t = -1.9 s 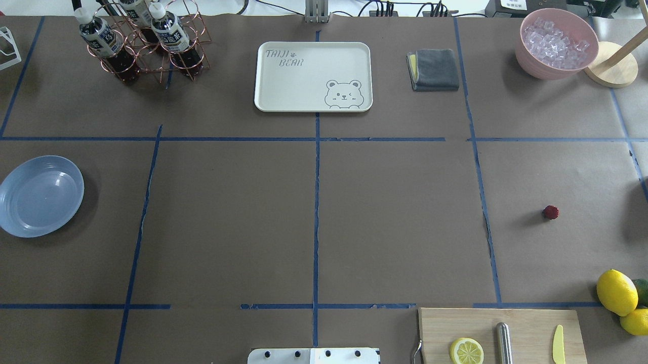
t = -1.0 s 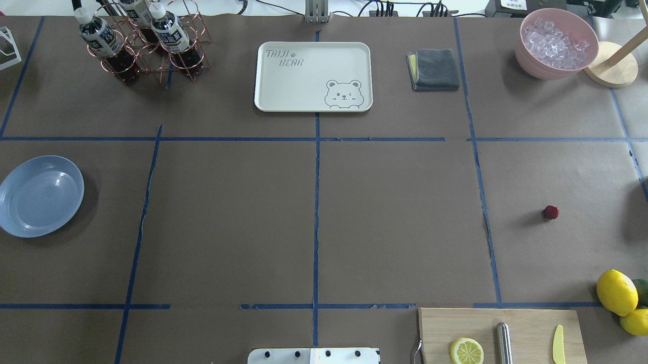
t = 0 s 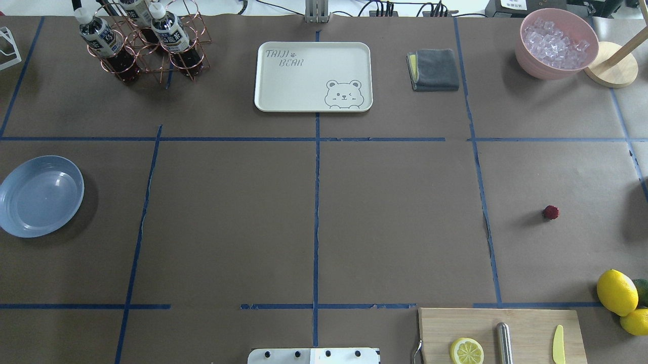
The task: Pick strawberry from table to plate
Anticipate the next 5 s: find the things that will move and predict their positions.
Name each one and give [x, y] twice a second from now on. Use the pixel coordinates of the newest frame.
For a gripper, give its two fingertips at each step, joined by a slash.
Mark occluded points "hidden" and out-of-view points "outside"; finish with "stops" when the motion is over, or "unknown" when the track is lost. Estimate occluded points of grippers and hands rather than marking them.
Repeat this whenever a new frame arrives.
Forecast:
blue plate: [40, 196] [40, 196] [40, 196] [40, 196] [40, 196] [45, 201] [115, 176] [228, 176] [318, 207] [329, 203] [324, 201]
robot's left gripper: outside outside outside outside/[12, 203] outside/[12, 205] [9, 199]/[12, 200] [61, 170]/[63, 170] [184, 183]/[186, 182] [274, 213]/[275, 213] [289, 211]/[291, 211] [285, 208]/[287, 208]

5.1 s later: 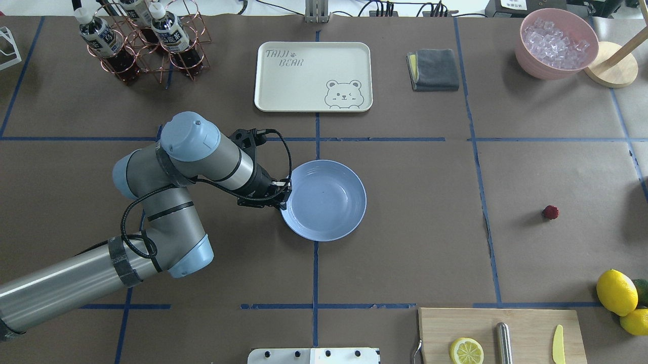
robot's left gripper: [283, 208]/[285, 208] [269, 211]/[292, 205] [251, 206]/[285, 196] [249, 203]/[283, 193] [248, 200]/[282, 191] [248, 200]/[282, 190] [248, 200]/[282, 190] [243, 201]/[277, 191] [201, 191]/[235, 181] [154, 178]/[188, 169] [150, 179]/[184, 170]
robot's right gripper: outside [638, 197]/outside [569, 213]/[605, 210] [542, 214]/[579, 213] [534, 216]/[569, 216] [536, 217]/[565, 217] [534, 214]/[546, 214] [439, 206]/[451, 208] [336, 218]/[349, 221] [296, 227]/[309, 230] [302, 203]/[315, 207]

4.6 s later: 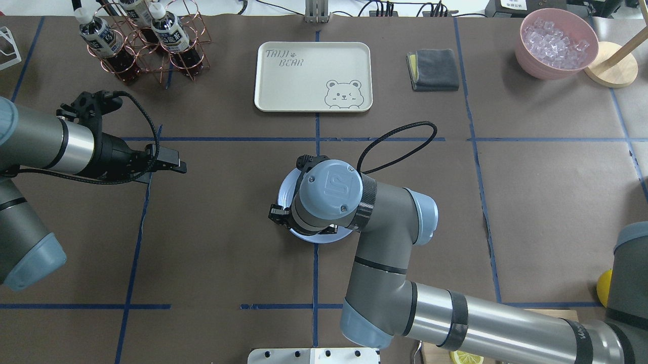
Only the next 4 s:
robot's left gripper: [151, 179]/[185, 169] [150, 179]/[184, 169] [150, 178]/[184, 169] [150, 178]/[184, 169] [124, 170]/[158, 166] [32, 146]/[68, 154] outside outside outside
robot's right gripper: [292, 225]/[305, 228] [308, 198]/[320, 201] [316, 201]/[328, 204] [314, 200]/[335, 206] [327, 169]/[365, 183] [443, 139]/[482, 153] [599, 151]/[639, 151] outside outside

